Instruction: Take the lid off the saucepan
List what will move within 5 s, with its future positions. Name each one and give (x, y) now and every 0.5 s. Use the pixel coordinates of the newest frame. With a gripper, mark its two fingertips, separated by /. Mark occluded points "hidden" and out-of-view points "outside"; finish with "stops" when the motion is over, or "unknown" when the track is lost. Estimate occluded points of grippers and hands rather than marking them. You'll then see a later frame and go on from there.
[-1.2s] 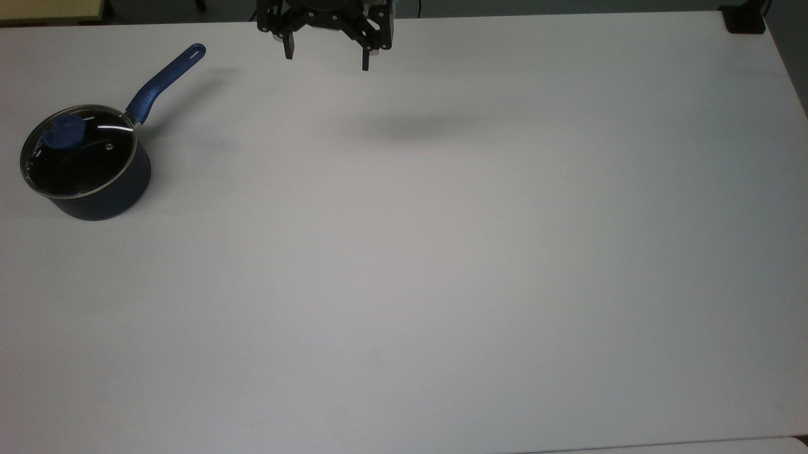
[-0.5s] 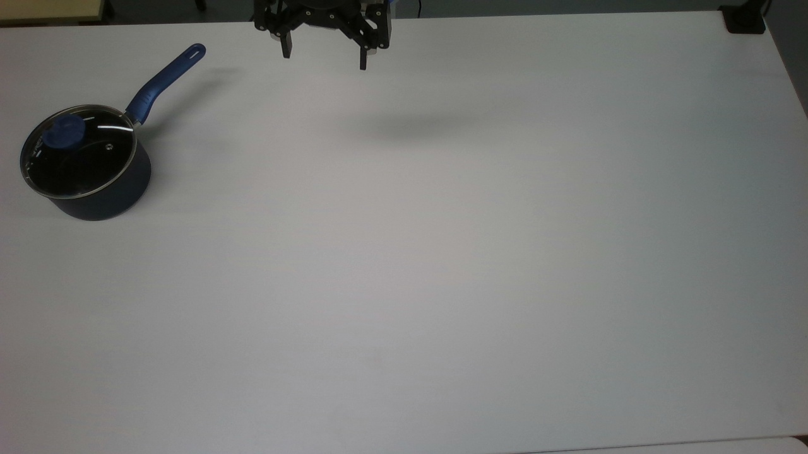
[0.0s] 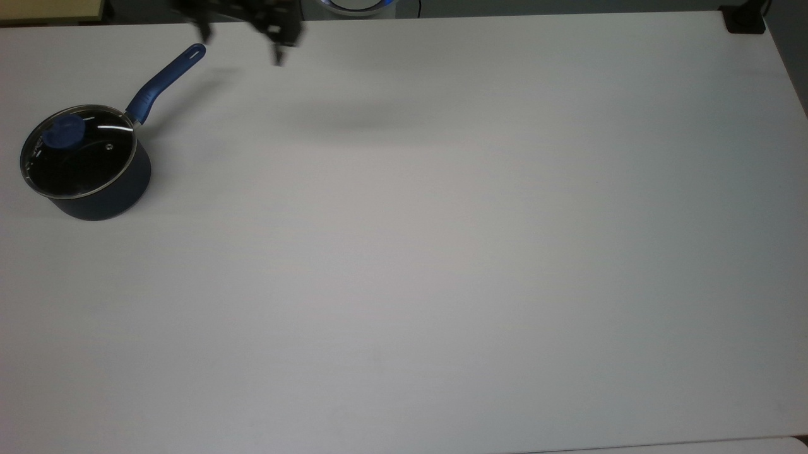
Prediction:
glass lid with blue knob: (78, 150) (78, 150) (78, 150) (78, 150) (78, 150) (78, 150) (79, 150) (80, 150) (115, 143) (230, 157) (312, 171)
gripper: (211, 41)/(278, 61) (91, 57)/(149, 86) (56, 95)/(114, 115) (48, 109)/(101, 130) (44, 109)/(93, 130) (40, 127)/(84, 146) (42, 128)/(86, 148) (53, 131)/(86, 145) (67, 121)/(102, 132) (200, 142)/(239, 148) (300, 159)/(334, 162)

